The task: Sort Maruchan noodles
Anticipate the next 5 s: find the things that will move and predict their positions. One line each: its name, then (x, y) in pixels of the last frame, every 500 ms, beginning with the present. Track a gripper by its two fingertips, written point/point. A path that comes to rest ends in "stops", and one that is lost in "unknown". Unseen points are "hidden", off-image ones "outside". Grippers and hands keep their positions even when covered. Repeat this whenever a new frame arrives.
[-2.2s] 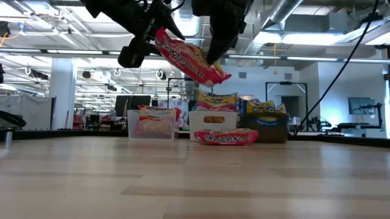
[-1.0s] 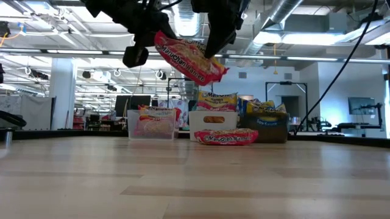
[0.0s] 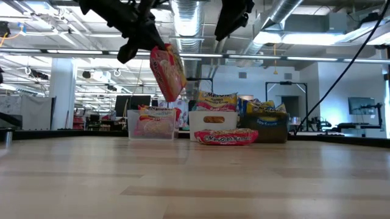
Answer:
red Maruchan ramen packet: (168, 72) (156, 79) (157, 93) (160, 107) (161, 115) (161, 118) stops
clear plastic bin: (152, 125) (152, 125) (152, 125) (156, 125) (161, 125) stops
robot's left gripper: (167, 51)/(167, 51) (153, 62)/(153, 62) (152, 74)/(152, 74) (158, 90)/(158, 90) (157, 102)/(158, 101) (144, 106)/(148, 101) (156, 81)/(158, 75) (149, 37)/(151, 30) (133, 35)/(136, 28) stops
robot's right gripper: (215, 36)/(217, 41) (214, 41)/(217, 45) (213, 46)/(217, 50) (212, 46)/(217, 50) (212, 46)/(217, 50) (212, 46)/(217, 50) (212, 46)/(217, 51) (224, 59)/(227, 65) (227, 86)/(233, 92) (217, 113)/(226, 116) (225, 134)/(234, 135)

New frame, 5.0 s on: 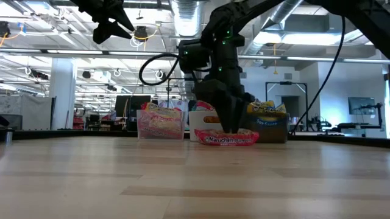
red Maruchan ramen packet: (227, 137) (227, 137) (229, 137) (230, 136) (208, 113) (187, 89) (173, 78) (171, 85) (168, 94) (163, 105) (163, 106)
robot's left gripper: (132, 36)/(134, 30) (131, 37)/(134, 31) (130, 38)/(133, 32) (127, 43)/(129, 37) stops
robot's right gripper: (225, 134)/(234, 135) (219, 125)/(227, 126) (220, 135)/(229, 135) (224, 137)/(225, 137) (216, 108)/(216, 108) (176, 70)/(176, 70) (175, 66)/(175, 66) (173, 69)/(173, 69) (168, 91)/(168, 91) (160, 94)/(164, 95) (155, 76)/(162, 83)

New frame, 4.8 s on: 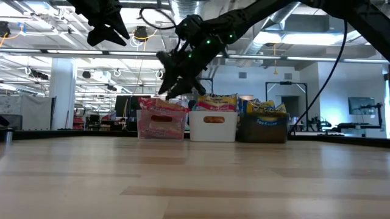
red Maruchan ramen packet: (163, 106) (163, 106) (163, 106) (163, 106) (163, 107) (161, 110) (161, 119) stops
robot's left gripper: (126, 44)/(129, 38) (126, 44)/(129, 38) (130, 50)/(133, 45) (148, 64)/(151, 59) (162, 88)/(164, 83) (160, 112)/(164, 108) (160, 108)/(163, 104) (159, 100)/(163, 97) (155, 103)/(158, 101) (158, 83)/(161, 79) (144, 56)/(145, 50)
robot's right gripper: (158, 92)/(165, 97) (148, 53)/(153, 59) (167, 61)/(172, 66) (193, 29)/(198, 33) (200, 26)/(205, 31) (201, 29)/(206, 33) (201, 29)/(207, 33) (201, 28)/(206, 33) (200, 27)/(205, 32) (206, 23)/(211, 27) (224, 16)/(228, 22)

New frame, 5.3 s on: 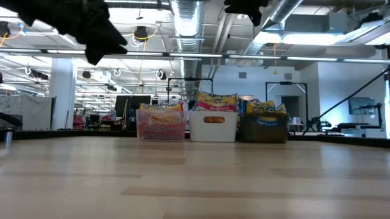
robot's left gripper: (128, 49)/(128, 42) (111, 69)/(109, 61) (107, 79)/(106, 72) (102, 92)/(103, 84) (103, 90)/(102, 86) stops
robot's right gripper: (223, 3)/(224, 11) outside/(239, 1) outside/(255, 5) (276, 23)/(272, 32) (285, 60)/(284, 67) (293, 73)/(292, 80) (295, 93)/(295, 100) (295, 97)/(295, 103) stops

